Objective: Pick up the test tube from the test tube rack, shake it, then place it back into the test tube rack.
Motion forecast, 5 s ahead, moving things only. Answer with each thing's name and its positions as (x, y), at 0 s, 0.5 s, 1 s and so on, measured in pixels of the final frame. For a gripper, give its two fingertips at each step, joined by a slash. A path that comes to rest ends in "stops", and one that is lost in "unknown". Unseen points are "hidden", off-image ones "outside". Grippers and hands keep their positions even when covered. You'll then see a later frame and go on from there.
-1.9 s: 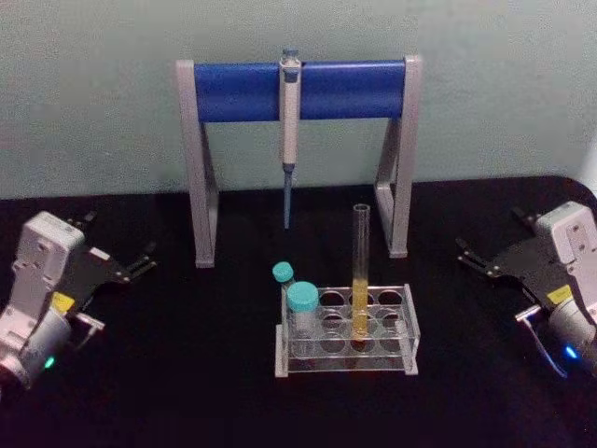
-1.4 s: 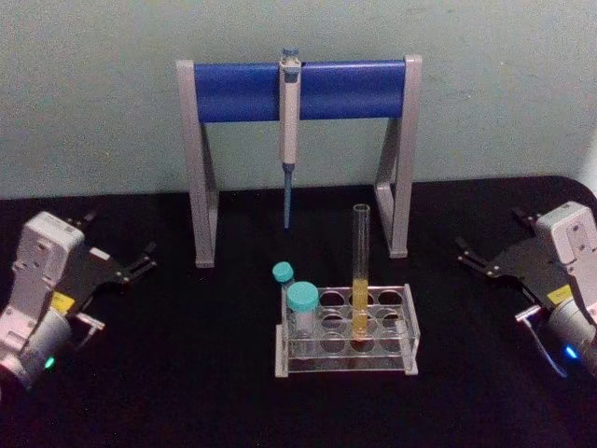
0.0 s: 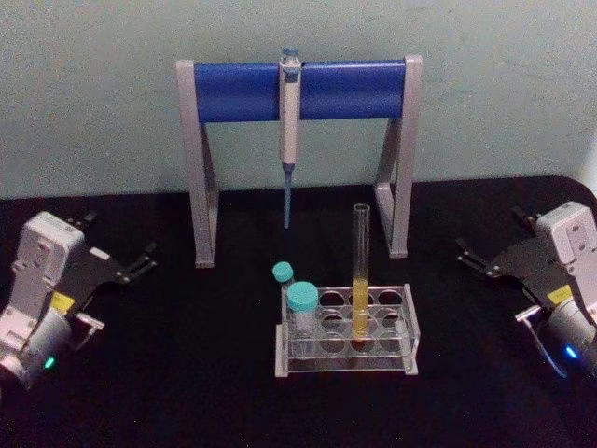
robot's right gripper: (463, 239)/(516, 210) (463, 239)/(517, 209) (447, 253)/(499, 223) (407, 273)/(454, 240) (375, 284)/(417, 250) (356, 267)/(393, 237) (346, 257)/(382, 230) (337, 256)/(373, 228) (337, 255)/(373, 228) (341, 251)/(368, 230) (351, 245)/(361, 237)

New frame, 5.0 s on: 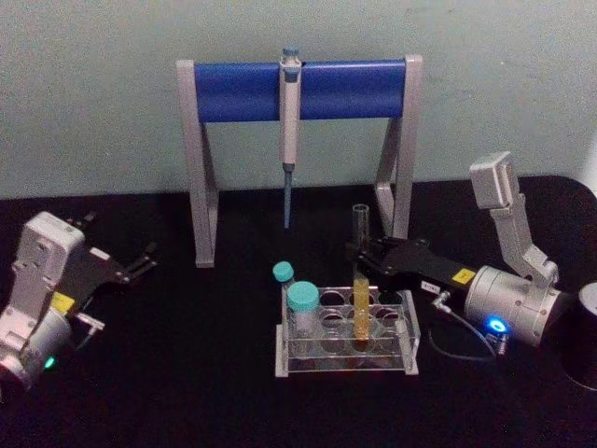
glass test tube with yellow liquid: (361, 273) (361, 273) (362, 269) (364, 260) (368, 247) (372, 233) (381, 220) (408, 235) (380, 264) (354, 242) (364, 211)
robot's right gripper: (351, 245)/(361, 237) (352, 244)/(360, 238) (353, 242)/(361, 236) (356, 236)/(364, 228) (362, 217)/(370, 208) (365, 200)/(375, 191) (374, 196)/(383, 187) (401, 211)/(410, 202) (372, 241)/(381, 230) (342, 218)/(351, 207) (359, 181)/(370, 173)

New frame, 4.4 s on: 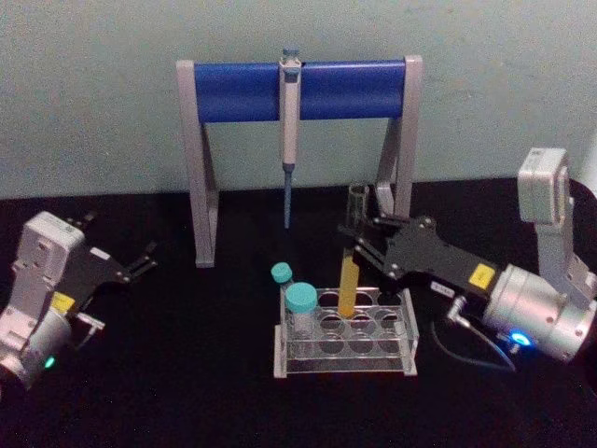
glass test tube with yellow liquid: (353, 250) (359, 210) (382, 217) (400, 227) (382, 249) (353, 241) (363, 222) (374, 209) (390, 212) (404, 245) (362, 252)
robot's right gripper: (344, 226)/(353, 216) (352, 185)/(363, 177) (377, 182)/(388, 175) (398, 199)/(409, 191) (373, 231)/(384, 222) (340, 213)/(350, 204) (353, 184)/(364, 176) (368, 184)/(379, 177) (385, 187)/(396, 179) (398, 217)/(410, 208) (355, 233)/(365, 223)

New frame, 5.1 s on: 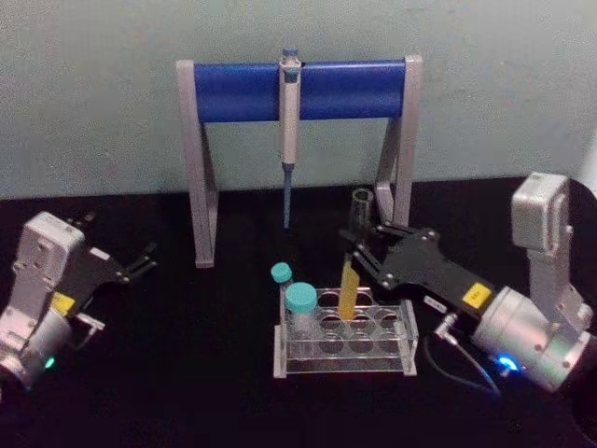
glass test tube with yellow liquid: (354, 254) (362, 225) (374, 209) (379, 209) (380, 209) (377, 217) (373, 234) (369, 243) (368, 253) (368, 264) (365, 270)
robot's right gripper: (347, 230)/(357, 220) (344, 193)/(355, 185) (369, 185)/(380, 177) (373, 184)/(384, 176) (372, 184)/(384, 177) (373, 188)/(385, 181) (368, 209)/(380, 202) (364, 217)/(375, 210) (362, 228)/(373, 221) (362, 241)/(372, 233) (359, 247)/(369, 240)

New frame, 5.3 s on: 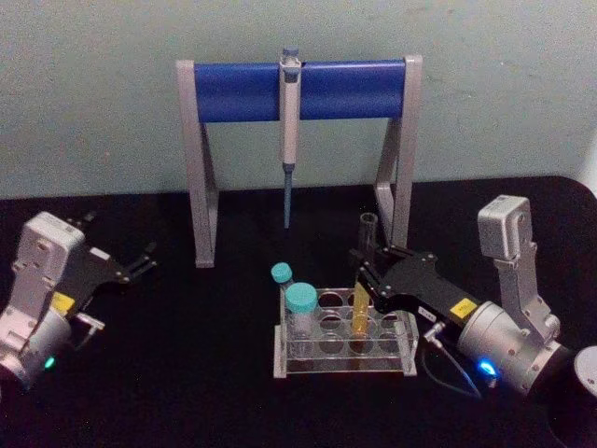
robot's right gripper: (357, 250)/(367, 243) (357, 253)/(367, 246) (356, 253)/(366, 246) (351, 256)/(370, 243) (340, 263)/(379, 236) (338, 265)/(383, 234) (356, 260)/(401, 230) (423, 258)/(475, 235) (433, 280)/(487, 261) (423, 303)/(475, 284) (421, 305)/(473, 286)

